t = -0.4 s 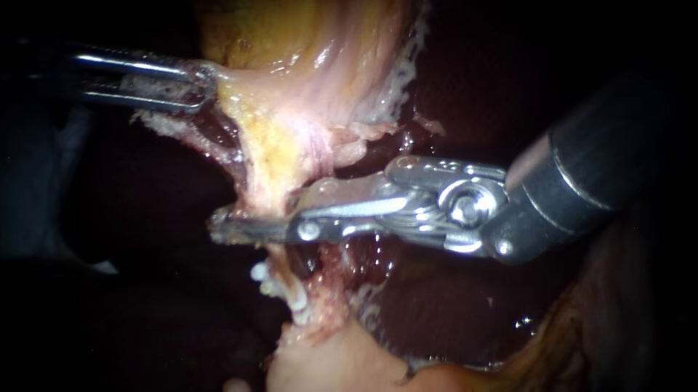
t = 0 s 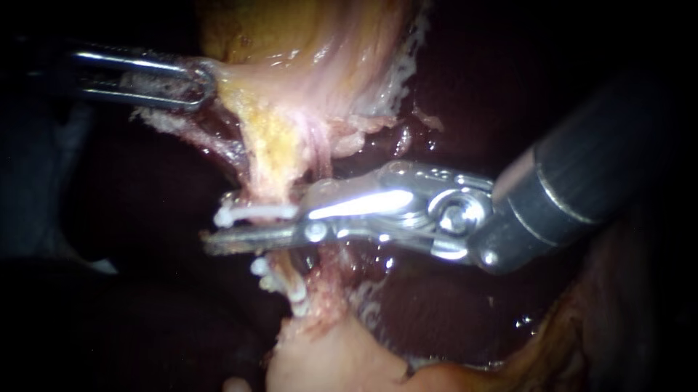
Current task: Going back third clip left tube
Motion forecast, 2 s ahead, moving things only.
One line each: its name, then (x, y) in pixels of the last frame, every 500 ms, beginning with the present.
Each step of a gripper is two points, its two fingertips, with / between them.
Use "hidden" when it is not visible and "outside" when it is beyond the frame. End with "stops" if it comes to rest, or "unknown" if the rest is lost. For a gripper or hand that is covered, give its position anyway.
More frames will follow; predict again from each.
white surgical clip: (256, 212) (257, 197) (255, 199) (267, 199) (280, 198)
yellow gallbladder with ducts: (302, 78) (302, 78) (302, 79) (310, 78) (318, 77)
left gripper: (214, 87)/(217, 72) (214, 87)/(217, 72) (211, 88)/(214, 73) (229, 95)/(232, 78) (247, 101)/(250, 84)
right gripper: (204, 244)/(222, 201) (232, 231)/(253, 174) (346, 246)/(347, 173) (378, 252)/(378, 177) (409, 257)/(409, 181)

